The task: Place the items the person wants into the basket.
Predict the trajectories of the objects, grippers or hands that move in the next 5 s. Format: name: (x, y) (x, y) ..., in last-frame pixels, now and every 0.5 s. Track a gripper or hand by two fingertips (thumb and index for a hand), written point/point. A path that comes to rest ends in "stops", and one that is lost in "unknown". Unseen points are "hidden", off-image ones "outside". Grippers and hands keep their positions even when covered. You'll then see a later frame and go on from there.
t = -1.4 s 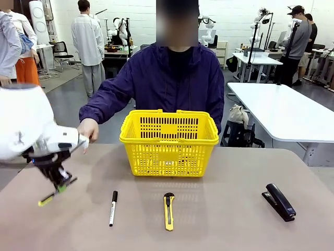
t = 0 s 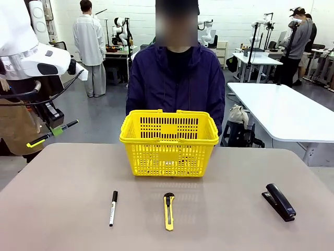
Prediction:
black and yellow highlighter pen: (53, 134) (94, 126) (135, 118) (160, 120) (159, 119) (158, 122) (153, 129) (152, 138) (154, 158) (155, 163) (155, 163)
robot's left gripper: (57, 133)/(55, 131) (77, 114)/(75, 112) (141, 110)/(140, 108) (162, 121)/(161, 119) (161, 120)/(160, 119) (160, 123)/(160, 121) (154, 131)/(154, 129) (153, 141)/(153, 140) (154, 142)/(154, 134) (154, 143)/(154, 133) (154, 134)/(154, 122)

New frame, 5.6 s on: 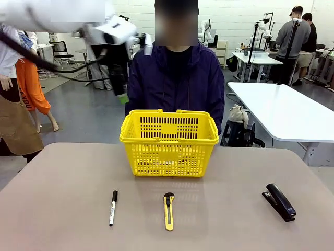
hand on the right: outside outside outside outside outside outside outside outside outside (245, 111)/(252, 113) (253, 138)/(262, 147)
robot's left gripper: (125, 102)/(124, 87) (81, 115)/(80, 96) (70, 125)/(67, 106) (72, 124)/(70, 105) (71, 123)/(70, 104) (13, 108)/(28, 91) outside outside stops

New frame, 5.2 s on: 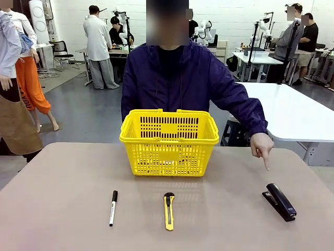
hand on the right: (258, 157)/(268, 170) (256, 154)/(266, 167) (254, 152)/(265, 163) (254, 151)/(264, 162) (254, 152)/(264, 164) (255, 153)/(264, 165) (254, 153)/(264, 165) (254, 153)/(263, 165) (253, 154)/(262, 166) (251, 153)/(260, 164) (243, 148)/(251, 155)
robot's right gripper: outside outside outside (307, 131)/(292, 134) (302, 149)/(284, 155) (295, 164)/(277, 169) (296, 164)/(278, 169) (289, 171)/(271, 177) (285, 180)/(267, 188) (283, 191)/(267, 198) (279, 191)/(268, 196)

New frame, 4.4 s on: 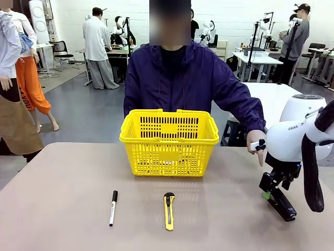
black stapler: (279, 202) (281, 200) (282, 198) (287, 188) (299, 141) (299, 108) (299, 107) (252, 95) (194, 91) (179, 114) (182, 126)
hand on the right: (253, 154)/(262, 166) (245, 149)/(253, 157) (237, 143)/(243, 148) (230, 139)/(236, 141) outside outside outside outside outside outside outside
robot's right gripper: (284, 189)/(266, 197) (276, 193)/(271, 195) (277, 192)/(271, 195) (279, 180)/(273, 183) (300, 120)/(291, 123) (290, 96)/(281, 98) (293, 95)/(284, 97) (253, 82)/(247, 86) (181, 85)/(179, 89) (168, 111)/(168, 116) (173, 126)/(174, 129)

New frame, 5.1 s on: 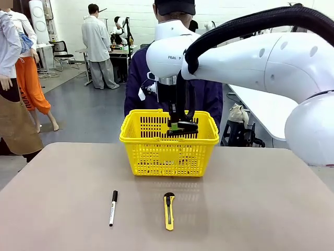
black stapler: (183, 128) (183, 131) (184, 133) (169, 162) stops
robot's right gripper: (174, 126)/(174, 130) (174, 128)/(175, 132) (175, 131)/(176, 134) (175, 129)/(176, 135) (174, 123)/(176, 133) (178, 114)/(178, 124) (243, 86)/(231, 95) (319, 102)/(300, 109) (318, 111)/(299, 118) (318, 110)/(299, 117) (325, 108)/(308, 115)

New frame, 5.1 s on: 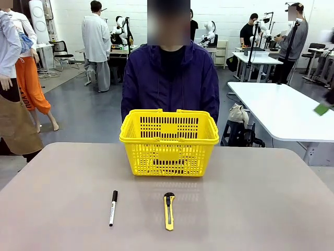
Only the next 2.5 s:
robot's right gripper: outside/(322, 112) outside outside outside stops

